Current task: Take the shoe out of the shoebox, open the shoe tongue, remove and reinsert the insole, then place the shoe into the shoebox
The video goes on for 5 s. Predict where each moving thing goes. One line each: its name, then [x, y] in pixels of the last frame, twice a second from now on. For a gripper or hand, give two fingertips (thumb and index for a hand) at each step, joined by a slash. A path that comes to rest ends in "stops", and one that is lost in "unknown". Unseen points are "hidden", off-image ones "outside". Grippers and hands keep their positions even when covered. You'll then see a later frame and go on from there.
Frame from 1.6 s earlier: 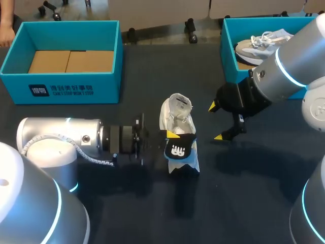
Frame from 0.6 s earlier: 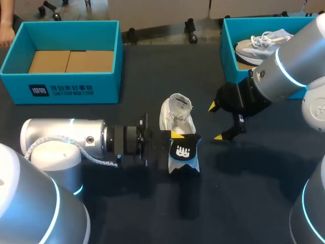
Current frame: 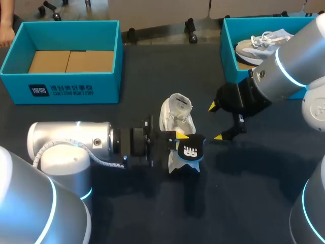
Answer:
robot's left gripper: [188, 140]/[188, 141] [189, 141]/[189, 143] [190, 142]/[190, 143] [188, 142]/[188, 143] [188, 139]/[188, 141] [187, 139]/[187, 141] [186, 137]/[186, 139] [185, 138]/[185, 140] [185, 137]/[185, 139] [183, 137]/[184, 138] [184, 133]/[185, 140]

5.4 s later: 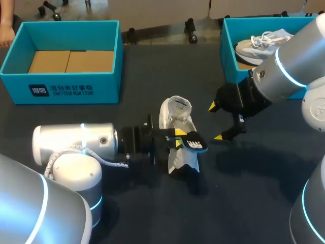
black and blue insole: [191, 140] [188, 139] [188, 138] [188, 139] [184, 136] [184, 134] [184, 133] stops
human hand: [14, 42]/[10, 47] [14, 42]/[10, 47] [14, 42]/[10, 47] [14, 42]/[10, 47] [14, 42]/[10, 47] [14, 42]/[10, 47] [14, 42]/[10, 47] [14, 42]/[10, 47] [14, 42]/[10, 47] [14, 42]/[10, 47] [19, 25]/[22, 28]

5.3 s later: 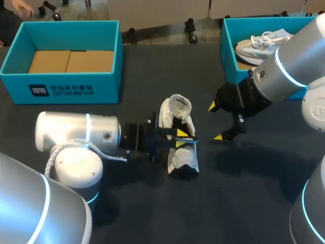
robot's left gripper: [186, 137]/[186, 141] [184, 138]/[184, 140] [188, 135]/[187, 144] [184, 140]/[183, 142] [186, 130]/[185, 141] [183, 141]/[182, 142] [185, 132]/[184, 141] [180, 120]/[177, 143] [180, 130]/[179, 138] [172, 123]/[170, 135] [166, 130]/[166, 131]

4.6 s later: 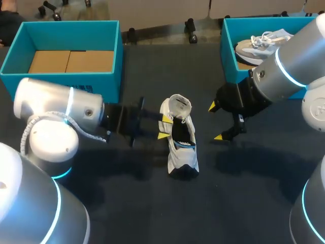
robot's left gripper: [171, 124]/[169, 134] [166, 131]/[166, 131] [160, 133]/[159, 134] [160, 134]/[160, 135] [160, 132]/[160, 133] [161, 132]/[160, 132] [161, 131]/[160, 132] [165, 130]/[165, 130] [174, 126]/[173, 126] [179, 130]/[178, 130] [178, 138]/[177, 138]
robot's right gripper: [217, 138]/[212, 113] [217, 138]/[212, 113] [217, 138]/[212, 113] [228, 134]/[224, 110] [248, 129]/[244, 104] [272, 117]/[268, 93] [291, 108]/[284, 82] stops

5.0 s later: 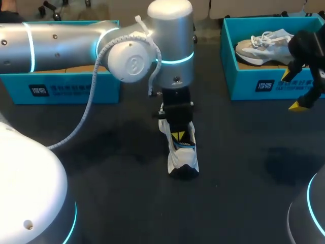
robot's left gripper: [178, 138]/[177, 138] [177, 146]/[176, 146] [180, 145]/[179, 145] [179, 154]/[178, 154] [182, 149]/[182, 149] [180, 157]/[180, 157] [181, 163]/[180, 163] [181, 158]/[180, 158] [182, 146]/[182, 146] [183, 150]/[183, 150] [182, 156]/[181, 156]

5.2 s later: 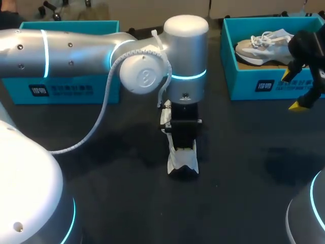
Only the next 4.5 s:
robot's left gripper: [183, 154]/[182, 154] [181, 153]/[181, 153] [181, 161]/[180, 161] [181, 161]/[181, 161] [179, 149]/[179, 149] [178, 148]/[178, 148] [180, 151]/[179, 151] [179, 156]/[179, 156] [178, 145]/[178, 145] [180, 141]/[179, 141]

